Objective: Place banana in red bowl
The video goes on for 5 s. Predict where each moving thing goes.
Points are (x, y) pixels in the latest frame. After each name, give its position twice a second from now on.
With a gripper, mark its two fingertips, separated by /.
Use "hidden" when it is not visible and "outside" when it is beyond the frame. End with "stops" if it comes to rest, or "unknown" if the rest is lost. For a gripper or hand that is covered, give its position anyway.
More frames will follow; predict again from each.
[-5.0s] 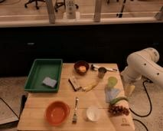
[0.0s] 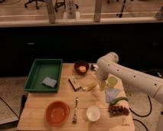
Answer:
robot's right gripper: (101, 91)/(96, 76) (99, 92)/(93, 77) (97, 93)/(92, 79) (96, 92)/(92, 83) (94, 88)/(93, 87) (93, 85)/(93, 84) (93, 84)/(93, 83) (93, 86)/(92, 85) (92, 87)/(91, 86) (91, 88)/(90, 87) (90, 89)/(89, 88)

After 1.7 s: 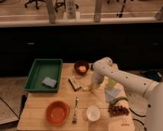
robot's right gripper: (95, 91)/(92, 85) (94, 87)/(93, 86) (93, 84)/(93, 83) (93, 85)/(92, 84) (92, 87)/(92, 86) (92, 88)/(91, 87) (91, 89)/(90, 88) (90, 91)/(88, 88) (95, 93)/(87, 83) (96, 94)/(86, 81) (96, 95)/(87, 83)

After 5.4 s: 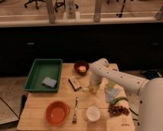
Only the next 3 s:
yellow banana: (92, 87) (92, 86) (91, 85) (89, 83) (87, 84) (84, 85) (82, 86)
robot's right gripper: (95, 93)/(91, 87) (93, 88)/(93, 88) (92, 84)/(91, 83) (91, 83)/(90, 83) (89, 84)/(88, 83) (86, 85)/(85, 84) (82, 86)/(82, 86)

